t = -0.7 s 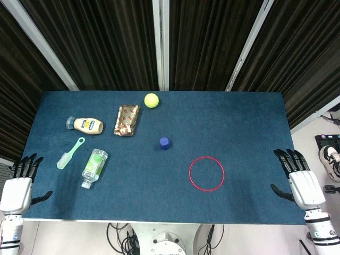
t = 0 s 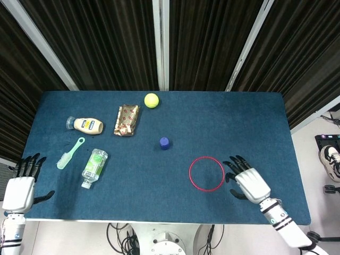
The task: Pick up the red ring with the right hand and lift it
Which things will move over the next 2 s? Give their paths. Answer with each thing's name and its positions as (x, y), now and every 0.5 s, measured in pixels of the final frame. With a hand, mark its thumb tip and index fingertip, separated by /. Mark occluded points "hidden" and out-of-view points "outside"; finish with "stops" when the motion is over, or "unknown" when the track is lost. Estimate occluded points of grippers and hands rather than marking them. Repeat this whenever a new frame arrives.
red ring: (207, 174) (207, 174) (206, 173) (206, 168) (191, 151)
right robot hand: (231, 190)/(227, 182) (219, 188)/(218, 185) (218, 188)/(216, 185) (218, 183)/(217, 180) (204, 166)/(202, 164)

